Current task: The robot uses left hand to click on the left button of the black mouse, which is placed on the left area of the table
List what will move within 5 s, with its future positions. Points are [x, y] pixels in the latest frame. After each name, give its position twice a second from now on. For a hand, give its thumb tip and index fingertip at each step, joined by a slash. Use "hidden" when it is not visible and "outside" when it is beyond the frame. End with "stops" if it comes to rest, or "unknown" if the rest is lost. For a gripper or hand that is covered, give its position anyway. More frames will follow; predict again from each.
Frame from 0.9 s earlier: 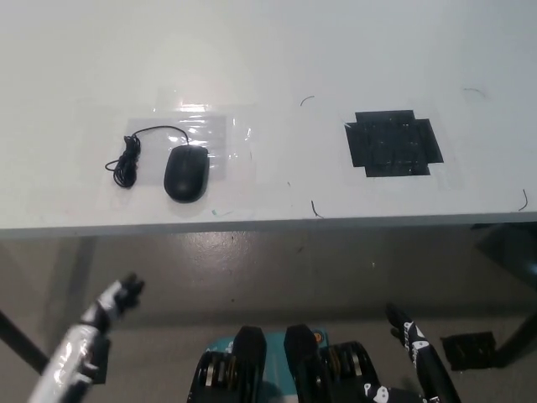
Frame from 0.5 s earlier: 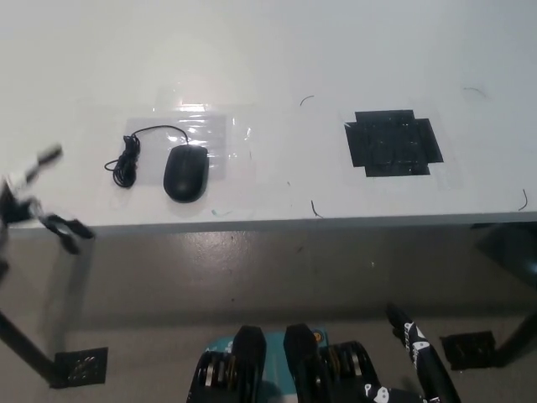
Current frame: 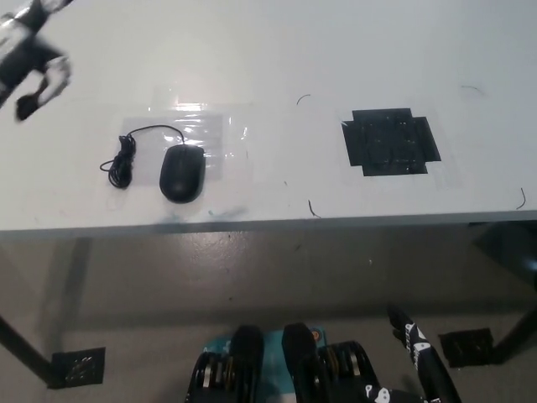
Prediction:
left robot hand: [20, 118]/[71, 1] [60, 100]/[114, 30] [106, 108]/[144, 63] [142, 137]/[166, 99] [143, 158]/[168, 126] [144, 163]/[172, 131] [161, 170]/[184, 142] [164, 174]/[184, 148] [159, 178]/[181, 152] [158, 177]/[182, 152] outside
right robot hand: [357, 390]/[390, 306] [359, 388]/[394, 306] [360, 386]/[395, 302] [360, 382]/[396, 297] [362, 379]/[397, 294] [364, 379]/[399, 292] [366, 377]/[401, 290] [366, 376]/[401, 288] [366, 375]/[401, 286] [366, 377]/[401, 289] [369, 388]/[403, 301]

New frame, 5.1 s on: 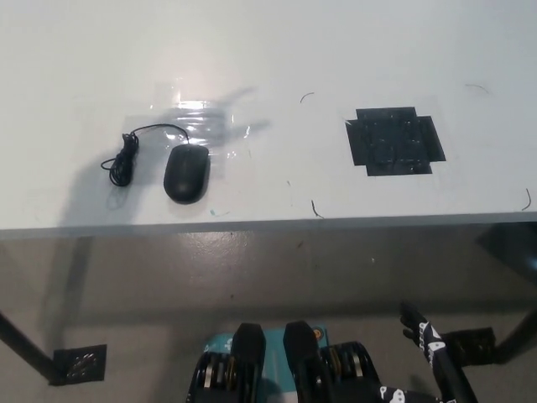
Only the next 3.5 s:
left robot hand: outside [154, 156]/[131, 134] [191, 334]/[199, 338] [190, 366]/[204, 379] [175, 354]/[183, 364] [162, 352]/[170, 362] [160, 356]/[167, 365] [161, 350]/[168, 359]
right robot hand: [369, 390]/[403, 304] [369, 399]/[402, 314] [376, 401]/[402, 329] [373, 401]/[397, 338] [370, 401]/[390, 339] [369, 401]/[385, 347] [367, 401]/[382, 354] [367, 401]/[381, 349]

